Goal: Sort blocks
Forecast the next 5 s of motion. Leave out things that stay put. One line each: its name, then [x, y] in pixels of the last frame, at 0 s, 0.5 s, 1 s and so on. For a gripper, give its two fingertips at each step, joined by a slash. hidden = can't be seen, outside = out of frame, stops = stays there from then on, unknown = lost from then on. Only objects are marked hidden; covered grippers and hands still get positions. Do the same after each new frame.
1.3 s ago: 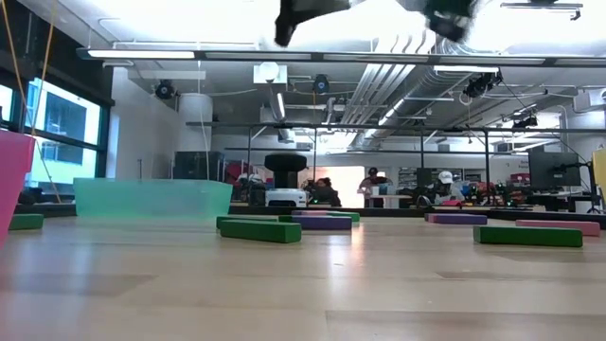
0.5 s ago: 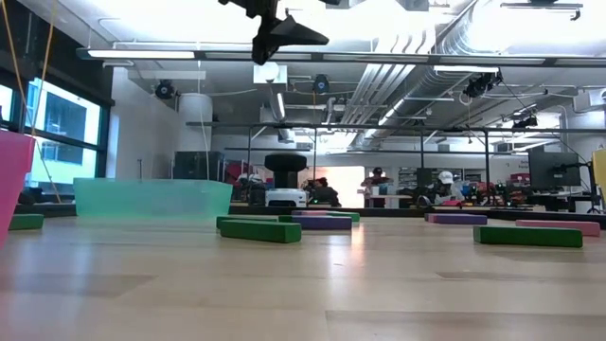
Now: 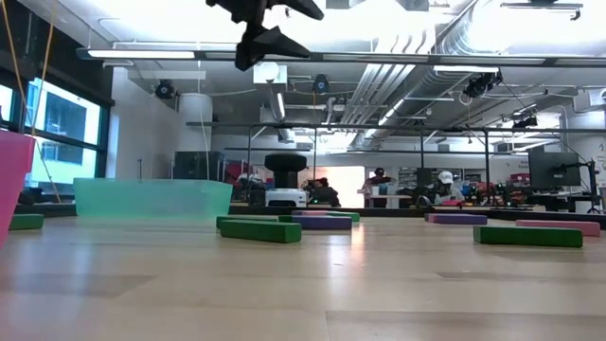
green block: [11, 222] [11, 222] [11, 222] [12, 222] [18, 222] [23, 223] [52, 225] stops
purple block: hidden hidden hidden hidden hidden [32, 217] [82, 220] [92, 221] [155, 140] hidden hidden
robot's left gripper: [310, 53]/[322, 19] [215, 76]/[232, 48] [18, 115]/[37, 107] outside outside outside [129, 160]/[131, 160] [73, 217]/[109, 219] [159, 191]/[164, 190] outside outside
robot's right gripper: outside outside outside/[484, 1] outside outside outside outside outside outside outside/[452, 10] [426, 1]/[427, 14]

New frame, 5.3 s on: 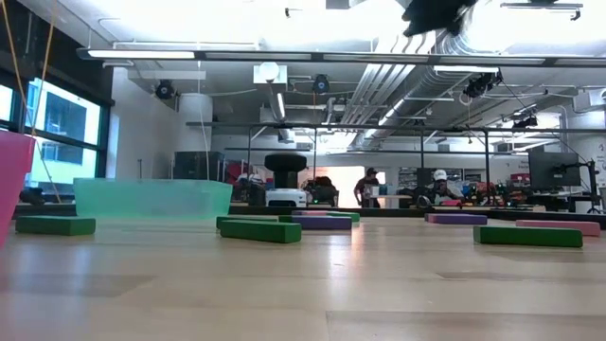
green block: [339, 217] [339, 217] [339, 217] [352, 218] [373, 220] [385, 222] [385, 222] [389, 222] stops
pink block: [312, 215] [312, 215] [313, 214] [323, 213] [325, 215] [327, 216] [348, 218] [320, 104] hidden hidden hidden
robot's right gripper: [400, 26]/[400, 38] [337, 153]/[341, 158] [320, 205]/[329, 208] [319, 192]/[326, 198] [318, 195]/[317, 192] [323, 218]/[316, 213] [346, 223]/[343, 222] [298, 113]/[298, 115] outside outside outside

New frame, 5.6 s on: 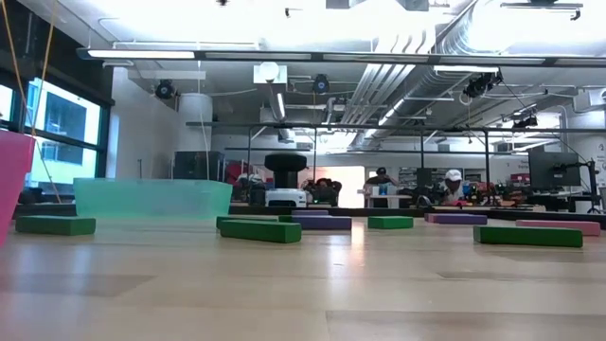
pink block: hidden [180, 125] [178, 205] [175, 209] stops
green block: [527, 236] [527, 236] [527, 236] [527, 236] [527, 236] [527, 236] [527, 236] [525, 236] [560, 99] hidden hidden
robot's left gripper: outside [187, 134]/[193, 133] [167, 193]/[174, 193] [154, 171]/[166, 170] [219, 89]/[232, 78] [251, 41]/[263, 24] [250, 42]/[261, 26] [250, 42]/[260, 26] [248, 37]/[257, 20] stops
robot's right gripper: outside outside outside [545, 130]/[541, 135] [477, 189]/[484, 190] [453, 161]/[449, 173] [519, 167]/[487, 181] [525, 252]/[507, 248] [565, 106]/[555, 113] outside outside

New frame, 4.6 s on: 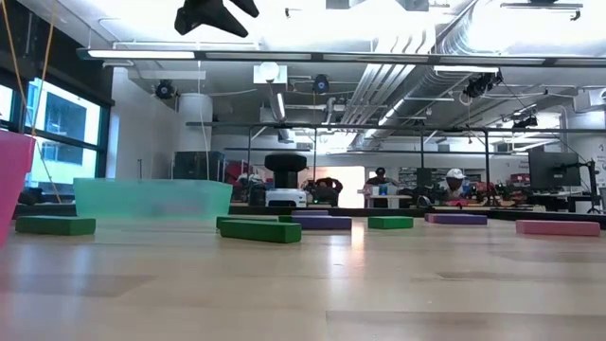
pink block: [558, 227] [558, 227] [558, 227] [558, 227] [527, 193] [403, 57] hidden hidden [254, 103] [219, 154] [183, 205]
robot's left gripper: [248, 34]/[257, 16] [247, 34]/[257, 16] [247, 34]/[257, 16] [248, 35]/[258, 18] [256, 51]/[268, 35] [377, 17]/outside outside outside [294, 88]/[299, 83] [181, 184]/[186, 184] [162, 197]/[172, 196]
robot's right gripper: outside outside [541, 111]/[536, 118] [532, 225]/[526, 225] [496, 222]/[496, 221] outside outside outside outside [373, 5]/[379, 22] [336, 63]/[345, 80]

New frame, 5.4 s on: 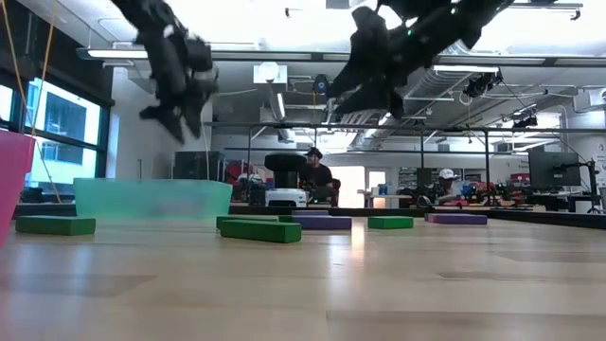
purple block: [322, 223] [322, 223] [318, 204] [310, 131] hidden hidden hidden hidden hidden hidden hidden
robot's left gripper: [183, 147]/[196, 141] [216, 60]/[226, 44] [215, 41]/[223, 25] [266, 48]/[263, 27] outside outside outside outside outside outside outside
robot's right gripper: [327, 99]/[334, 113] [334, 203]/[334, 208] [341, 239]/[341, 239] [318, 90]/[320, 96] outside outside outside outside outside/[309, 4] [319, 11]/[322, 31] [327, 55]/[333, 70]

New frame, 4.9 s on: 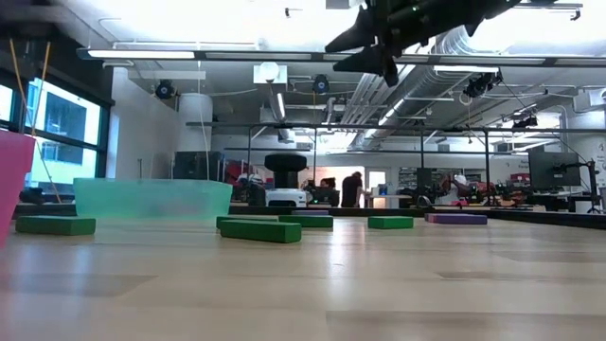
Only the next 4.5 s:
purple block: [310, 215] [310, 215] [310, 215] [310, 215] [321, 215] [326, 216] [318, 169] [312, 132] hidden hidden
robot's left gripper: outside outside outside [163, 32]/outside [172, 30]/outside [174, 29]/outside [174, 29]/outside outside outside outside
robot's right gripper: [327, 53]/[332, 68] [335, 68]/[340, 80] [341, 132]/[348, 138] [310, 199]/[319, 201] [327, 207]/[333, 209] [326, 201]/[326, 202] [330, 222]/[330, 221] [300, 95]/[300, 98] outside outside

